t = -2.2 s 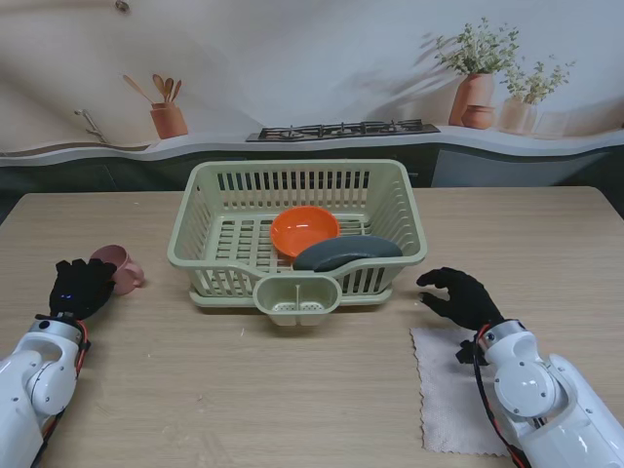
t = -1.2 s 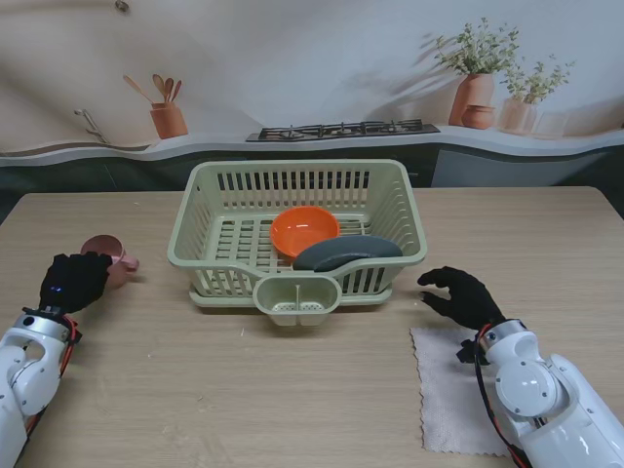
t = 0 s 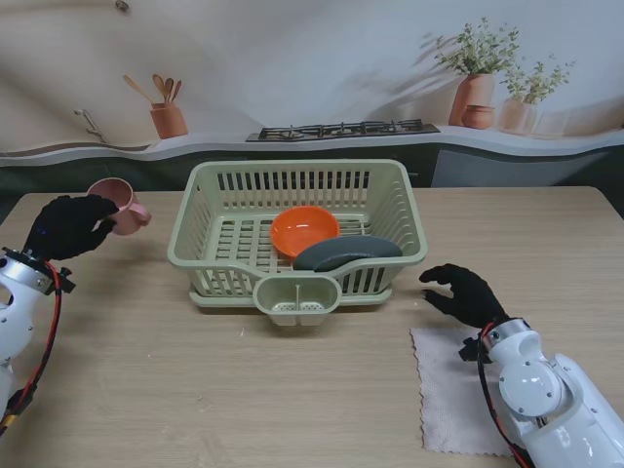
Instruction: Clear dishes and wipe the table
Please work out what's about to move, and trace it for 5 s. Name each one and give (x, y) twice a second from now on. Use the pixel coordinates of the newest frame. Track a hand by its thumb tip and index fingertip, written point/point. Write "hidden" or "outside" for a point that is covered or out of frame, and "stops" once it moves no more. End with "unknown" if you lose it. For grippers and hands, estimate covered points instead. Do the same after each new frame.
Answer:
pink mug: (117, 207) (142, 185) (193, 170) (225, 172) (242, 182) (252, 193) (254, 194) (253, 199) (251, 201) (250, 209) (249, 217)
left black-gloved robot hand: (114, 223)/(116, 207) (135, 201)/(137, 183) (183, 179)/(187, 162) (215, 179)/(221, 161) (233, 187)/(240, 171) (247, 198)/(253, 181) (251, 200)/(256, 182) (250, 205)/(256, 187) (249, 207)/(254, 189) (250, 210)/(253, 195) (252, 214)/(253, 201)

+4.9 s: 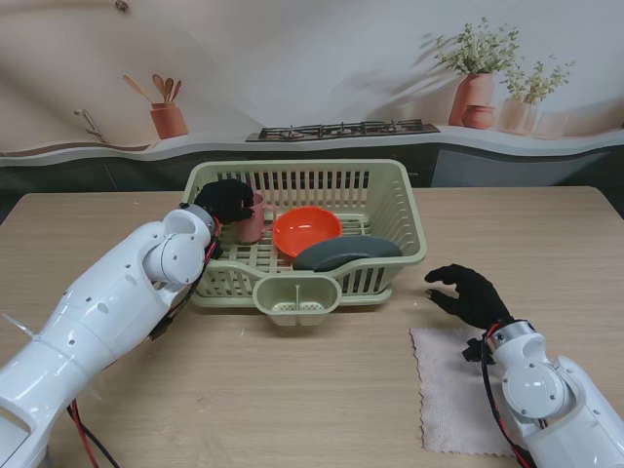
left black-gloved robot hand: (251, 214)/(253, 201) (257, 214)/(255, 203) (257, 207)/(256, 198) (260, 195)/(260, 183) (247, 186)/(247, 177) (213, 196)/(213, 184) (177, 218)/(177, 204) (155, 248)/(154, 234) (146, 273)/(143, 257) (149, 292)/(145, 275) (152, 311)/(148, 294)
right black-gloved robot hand: (426, 292)/(425, 279) (427, 292)/(426, 279) (427, 292)/(426, 279) (426, 292)/(425, 279) (426, 291)/(425, 278) (426, 292)/(425, 279) (425, 293)/(423, 280) (424, 295)/(422, 282) (424, 298)/(422, 285) (427, 305)/(425, 290) (430, 313)/(428, 294)

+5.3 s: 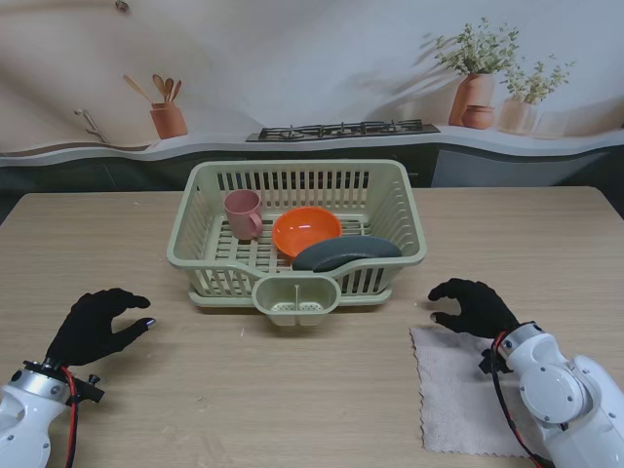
pale lilac cloth: (476, 392) (476, 392) (476, 393) (476, 391) (470, 382) (466, 367) (470, 340) (473, 341) (472, 352) (462, 326) (466, 336)
right black-gloved robot hand: (432, 317)/(430, 297) (447, 341)/(442, 314) (449, 368)/(440, 334) (453, 387)/(437, 348) (460, 374)/(430, 337) (454, 347)/(430, 327) (459, 320)/(444, 303) (465, 324)/(452, 306) (465, 334)/(454, 316) (449, 311)/(440, 293) (454, 322)/(442, 303)

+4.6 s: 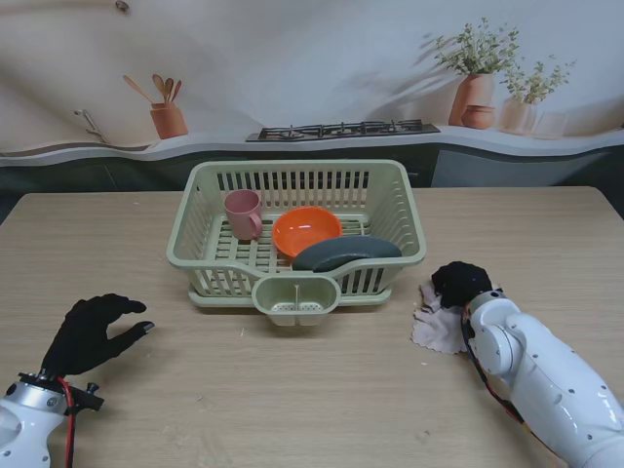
pale lilac cloth: (459, 317) (468, 342) (468, 337) (460, 324) (459, 323) (473, 341) (458, 314) (458, 318) (469, 327) (455, 313) (451, 310)
right black-gloved robot hand: (444, 303)/(435, 286) (457, 329)/(444, 309) (458, 321)/(446, 303) (451, 307)/(442, 289) (453, 309)/(443, 291) (467, 328)/(454, 310) (446, 300)/(436, 281) (442, 312)/(431, 294) (452, 326)/(441, 307) (438, 302)/(429, 285) (434, 302)/(424, 284)

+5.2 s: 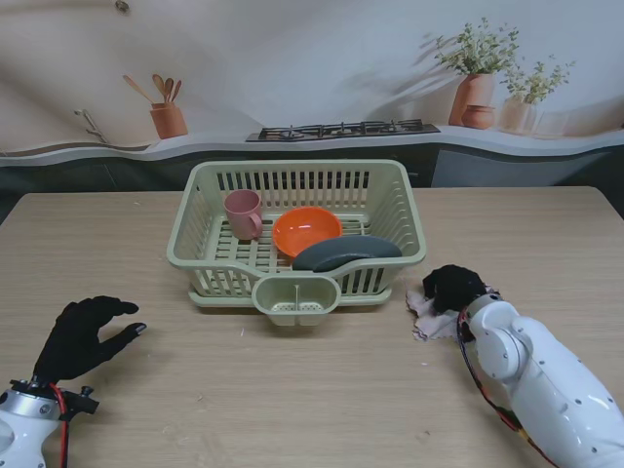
pale lilac cloth: (453, 313) (476, 328) (467, 311) (459, 306) (483, 338) (497, 371) (448, 379) (439, 381) (486, 377) (445, 378) (447, 377)
right black-gloved robot hand: (437, 309)/(426, 291) (460, 326)/(448, 308) (451, 305)/(441, 287) (445, 294)/(436, 276) (469, 337)/(456, 318) (485, 368)/(467, 350) (433, 374)/(415, 358) (428, 378)/(408, 362) (474, 378)/(454, 359) (434, 380)/(413, 362) (436, 379)/(414, 362)

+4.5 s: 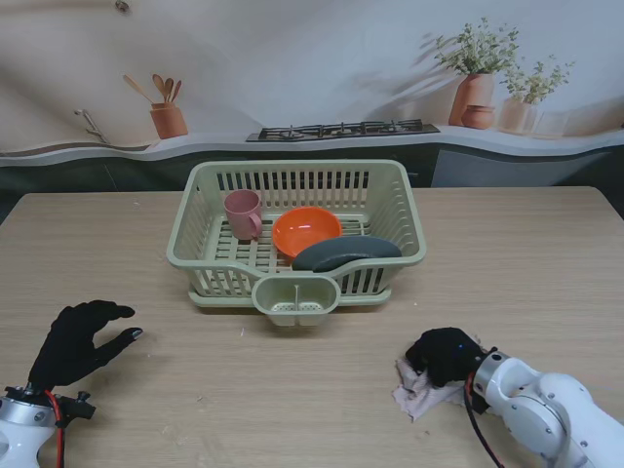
pale lilac cloth: (443, 378) (448, 377) (453, 375) (458, 373) (418, 375) (425, 376) (459, 373) (441, 375) (393, 380) (432, 377) (433, 378)
right black-gloved robot hand: (432, 380)/(410, 363) (436, 379)/(415, 362) (441, 378)/(419, 360) (446, 377)/(424, 359) (404, 376)/(383, 359) (413, 378)/(392, 360) (448, 378)/(426, 360) (429, 380)/(407, 363) (380, 385)/(358, 368) (420, 386)/(397, 368) (421, 386)/(397, 368)

